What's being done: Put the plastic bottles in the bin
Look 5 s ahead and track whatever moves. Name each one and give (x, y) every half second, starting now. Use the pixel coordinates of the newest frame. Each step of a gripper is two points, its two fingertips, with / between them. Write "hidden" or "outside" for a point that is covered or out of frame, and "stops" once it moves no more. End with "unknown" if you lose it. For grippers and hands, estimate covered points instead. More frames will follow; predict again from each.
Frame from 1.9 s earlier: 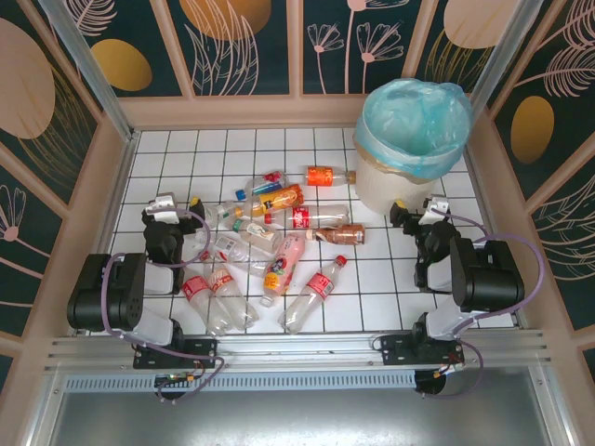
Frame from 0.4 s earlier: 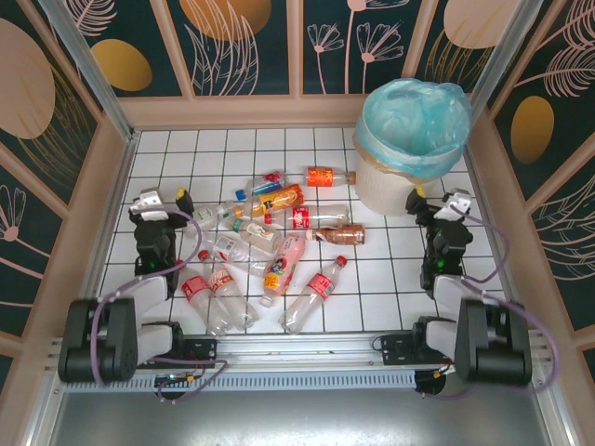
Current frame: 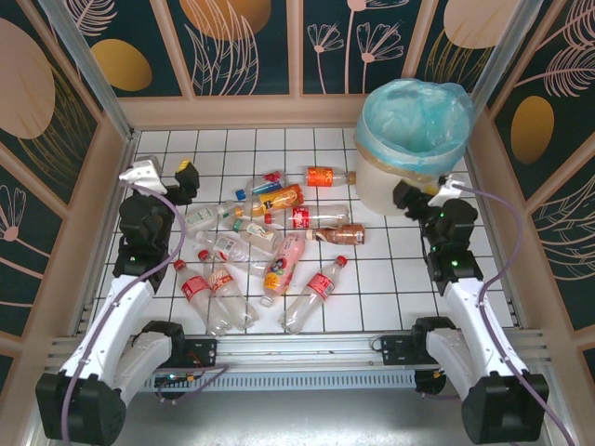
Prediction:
clear cola bottle with red label: (314, 294) (314, 294) (314, 294) (314, 294) (314, 294) (314, 294) (314, 294) (314, 294) (314, 294) (317, 293) (327, 251)
robot's left gripper: (155, 165)/(184, 160) (224, 189)/(247, 197) (292, 244)/(305, 266) (291, 258)/(300, 282) (290, 259)/(298, 283) (289, 259)/(298, 282) (290, 257)/(299, 281) (291, 256)/(300, 280) (292, 256)/(301, 279) (292, 256)/(301, 279) (288, 211)/(305, 231)
robot's right gripper: (403, 180)/(426, 187) (372, 231)/(388, 239) (350, 262)/(364, 269) (342, 268)/(357, 276) (341, 265)/(354, 274) (340, 260)/(352, 270) (337, 259)/(348, 268) (337, 256)/(346, 266) (335, 254)/(343, 263) (338, 255)/(342, 260) (354, 214)/(358, 216)

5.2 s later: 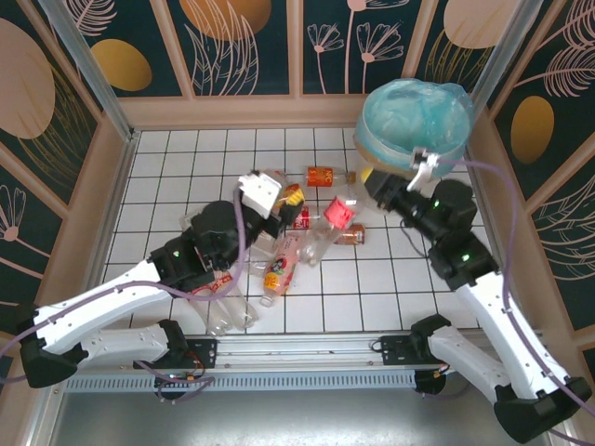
clear cola bottle with red label: (333, 224) (392, 97) hidden hidden hidden hidden hidden (398, 151) stops
robot's left gripper: (276, 175)/(299, 191) (303, 122)/(332, 134) (349, 141)/(375, 154) (337, 166)/(362, 179) (321, 163)/(350, 175) (312, 160)/(342, 170) (259, 182)/(288, 185) (192, 224)/(217, 216) (169, 230)/(190, 217) (158, 253)/(174, 236) (172, 269)/(185, 253)
robot's right gripper: (366, 171)/(371, 172) (425, 28)/(437, 29) (432, 59)/(443, 60) (405, 94)/(414, 93) (386, 111)/(407, 106) (386, 100)/(408, 96) (340, 101)/(363, 91) (231, 197)/(244, 187) (221, 266)/(236, 256) (221, 279)/(237, 268) (232, 269)/(248, 258)

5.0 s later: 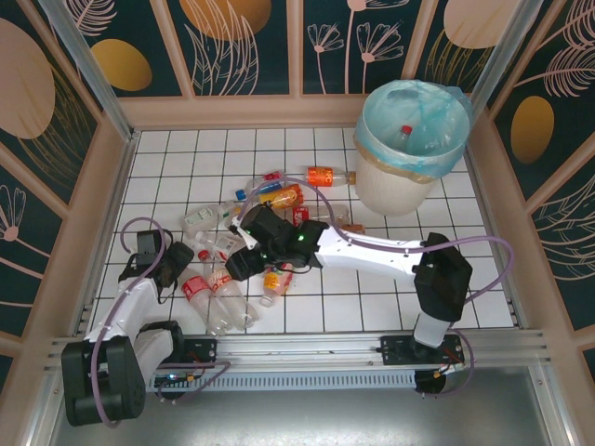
clear cola bottle with red label: (204, 299) (205, 297) (188, 269) (212, 234) (265, 215) (275, 211) (285, 207) (311, 191) (363, 158) (414, 126) (419, 128)
robot's left gripper: (172, 269)/(185, 253) (174, 267)/(180, 260) (155, 231)/(161, 225) (169, 146)/(178, 144) (299, 144)/(306, 149) (313, 137)/(319, 144) (315, 139)/(320, 146) (299, 124)/(315, 140) (248, 131)/(268, 139) (254, 167)/(276, 171) (247, 169)/(270, 172)
robot's right gripper: (232, 269)/(248, 258) (241, 264)/(257, 254) (239, 253)/(255, 242) (252, 195)/(272, 180) (287, 192)/(303, 162) (288, 196)/(304, 168) (288, 195)/(298, 173) (296, 176)/(307, 162) (397, 63)/(423, 59) (423, 99)/(444, 100) (420, 107)/(449, 108)

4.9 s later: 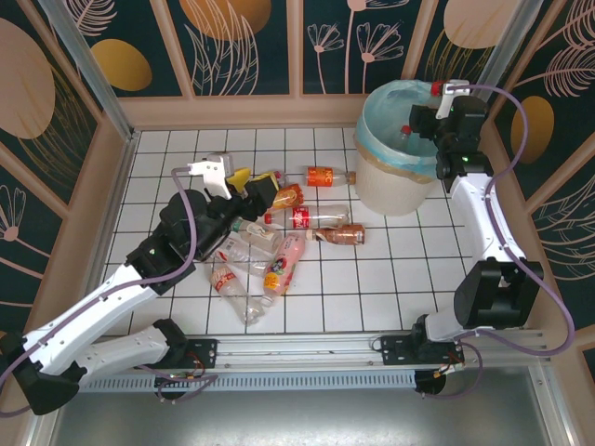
clear bottle with red-and-white label: (232, 289) (232, 289) (232, 289) (232, 289) (232, 289) (227, 290) (219, 293) (191, 243) (237, 190) (267, 196) (279, 204)
robot's left gripper: (249, 170)/(272, 173) (245, 170)/(268, 172) (236, 183)/(261, 181) (216, 248)/(237, 238) (214, 286)/(233, 272) (215, 298)/(235, 284) (215, 295)/(228, 284) (190, 248)/(202, 238) (232, 191)/(249, 193) (263, 197)/(276, 205) (280, 200)/(291, 210)
robot's right gripper: (420, 108)/(449, 109) (424, 98)/(452, 100) (411, 86)/(440, 87) (302, 159)/(325, 147) (307, 197)/(328, 187) (310, 201)/(331, 190) (310, 203)/(332, 192) (304, 185)/(326, 175) (312, 152)/(332, 143) (323, 164)/(339, 151) (340, 162)/(355, 146)

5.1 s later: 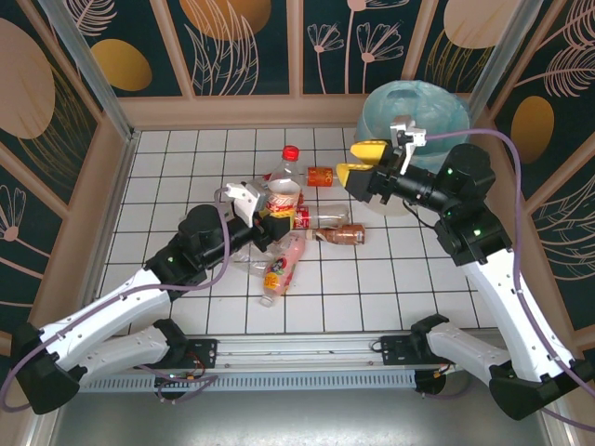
clear bottle with red-and-white label: (281, 205) (285, 210) (288, 214) (294, 214) (297, 212) (300, 194) (356, 127) (393, 99) (397, 114) (401, 130) (402, 135)
robot's left gripper: (281, 200)/(292, 210) (286, 204)/(296, 217) (289, 208)/(298, 221) (298, 210)/(306, 224) (298, 204)/(306, 218) (286, 193)/(304, 219) (262, 178)/(289, 203) (272, 175)/(299, 192) (284, 174)/(311, 190) (280, 172)/(308, 187) (271, 168)/(301, 179)
robot's right gripper: (339, 167)/(352, 149) (319, 177)/(328, 160) (297, 172)/(309, 157) (285, 171)/(293, 163) (296, 167)/(301, 161) (297, 158)/(303, 153) (379, 57)/(391, 55) (433, 35)/(448, 35) (413, 71)/(425, 71) (404, 91)/(416, 91) (421, 87)/(433, 87)

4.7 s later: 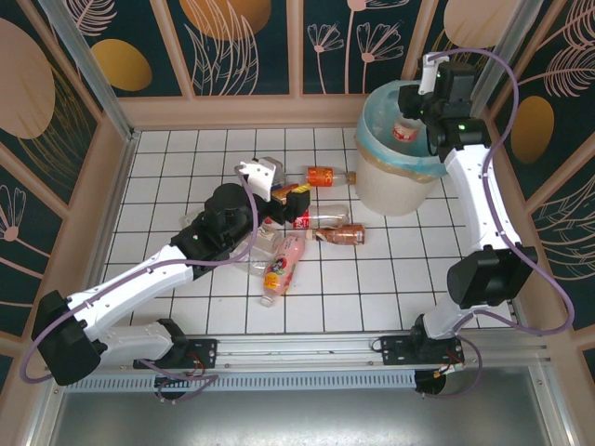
clear bottle with red-and-white label: (403, 136) (402, 134) (391, 138) (388, 143) (386, 145) (387, 140) (387, 140) hidden (387, 140) stops
robot's left gripper: (279, 171)/(307, 185) (266, 170)/(297, 180) (256, 176)/(288, 186) (249, 178)/(281, 187) (245, 179)/(278, 188) (242, 179)/(275, 187) (245, 181)/(278, 189) (233, 191)/(266, 192) (230, 217)/(259, 211) (233, 249)/(259, 238) (219, 265)/(240, 247)
robot's right gripper: (406, 91)/(418, 91) (420, 87)/(431, 86) (393, 97)/(403, 96) (386, 105)/(397, 103) (385, 105)/(401, 104) (395, 109)/(405, 109) (393, 95)/(404, 96) (352, 108)/(365, 106) (318, 174)/(329, 169) (308, 203)/(318, 198) (307, 206)/(317, 201)

